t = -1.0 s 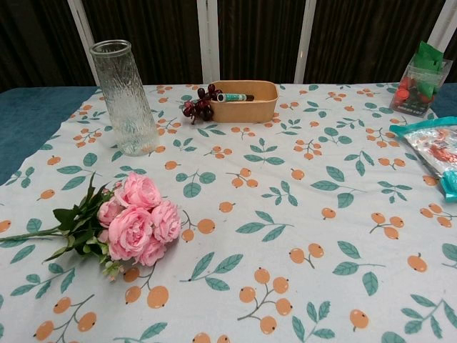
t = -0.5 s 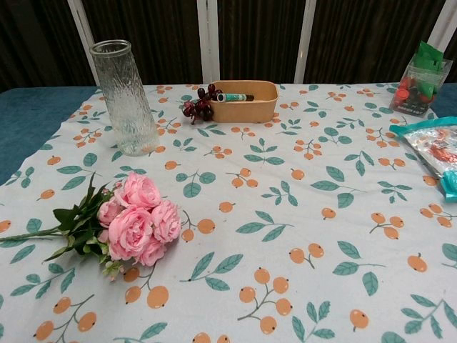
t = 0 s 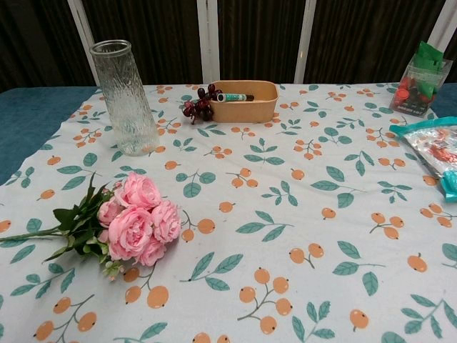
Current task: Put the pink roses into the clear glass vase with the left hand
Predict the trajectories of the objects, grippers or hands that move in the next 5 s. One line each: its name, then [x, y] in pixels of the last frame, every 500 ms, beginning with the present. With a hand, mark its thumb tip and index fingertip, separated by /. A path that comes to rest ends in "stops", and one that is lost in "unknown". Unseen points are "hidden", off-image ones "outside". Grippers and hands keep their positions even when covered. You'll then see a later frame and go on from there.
pink rose bouquet: [116, 223] [116, 223] [116, 223] [117, 223] [117, 214] [110, 139] [101, 57] hidden [89, 0] [112, 0] [126, 0]
left five-fingered robot hand: outside [0, 222]/[19, 139] [70, 248]/[97, 163] [112, 252]/[131, 182] [121, 231]/[136, 185] [120, 158]/[128, 112] [111, 80]/[117, 29] outside outside outside outside

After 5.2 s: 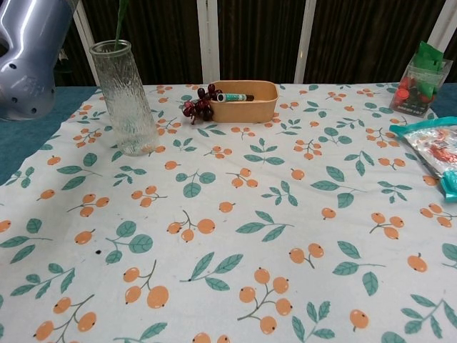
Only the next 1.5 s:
pink rose bouquet: [125, 0] [116, 3] [107, 14] [100, 25]

